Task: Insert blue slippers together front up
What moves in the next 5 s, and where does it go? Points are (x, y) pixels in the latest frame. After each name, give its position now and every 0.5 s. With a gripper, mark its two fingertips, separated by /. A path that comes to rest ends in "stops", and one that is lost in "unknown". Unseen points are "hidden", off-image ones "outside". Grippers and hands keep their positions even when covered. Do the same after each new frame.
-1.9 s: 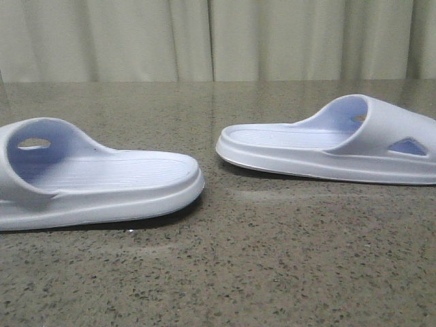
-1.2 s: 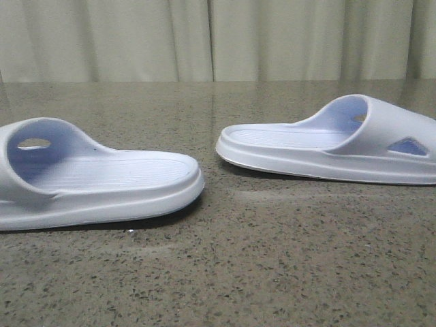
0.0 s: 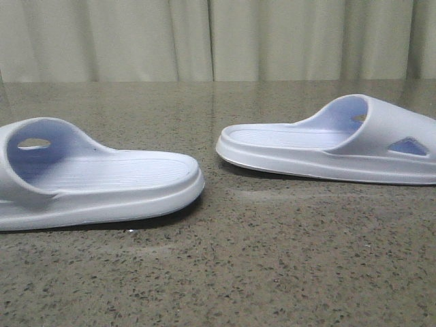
pale blue slipper: (86, 180) (86, 180) (86, 180) (86, 180) (86, 180) (86, 180) (86, 180) (86, 180) (86, 180) (88, 178) (84, 170)

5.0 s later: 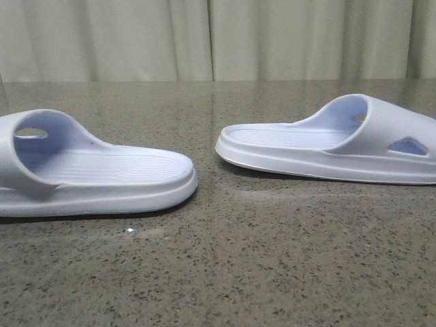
pale blue slipper: (84, 170) (104, 40) (109, 15) (110, 18) (110, 20) (110, 21) (110, 21) (110, 22) (110, 22) (110, 22) (95, 13)
pale blue slipper: (341, 145) (341, 145) (341, 145) (341, 145) (340, 145) (338, 143) (341, 131) (344, 119) (345, 112) hidden hidden

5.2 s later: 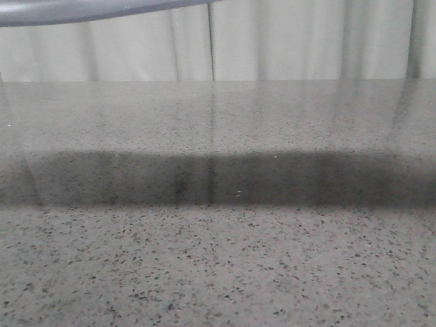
pale blue slipper: (89, 8) (15, 1) (78, 3) (133, 16) (109, 40) (91, 56) (83, 71) (89, 64) (117, 40) (123, 66) (125, 91)
pale blue slipper: hidden hidden hidden hidden (194, 8) (187, 16) (178, 34) (178, 33) (170, 7) (245, 24) (246, 57)
right gripper: outside outside outside outside outside outside (269, 6)/(297, 15) (271, 23)/(298, 37) outside outside outside

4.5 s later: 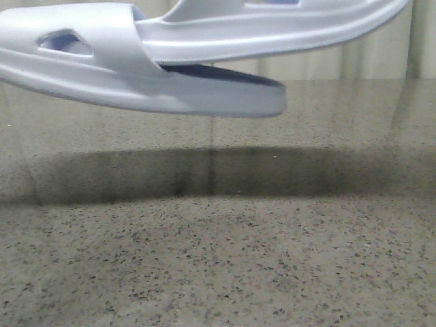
pale blue slipper: (124, 68) (125, 93) (133, 118) (154, 135) (161, 143) (160, 148) (159, 154) stops
pale blue slipper: (251, 26) (245, 59) (248, 88) (264, 100) (267, 105) (264, 111) (260, 116) stops
left gripper: outside outside (17, 73)/(10, 104) (47, 104)/(35, 130) (47, 99)/(37, 122) (33, 70)/(28, 87) (19, 44)/(18, 55) outside outside outside outside

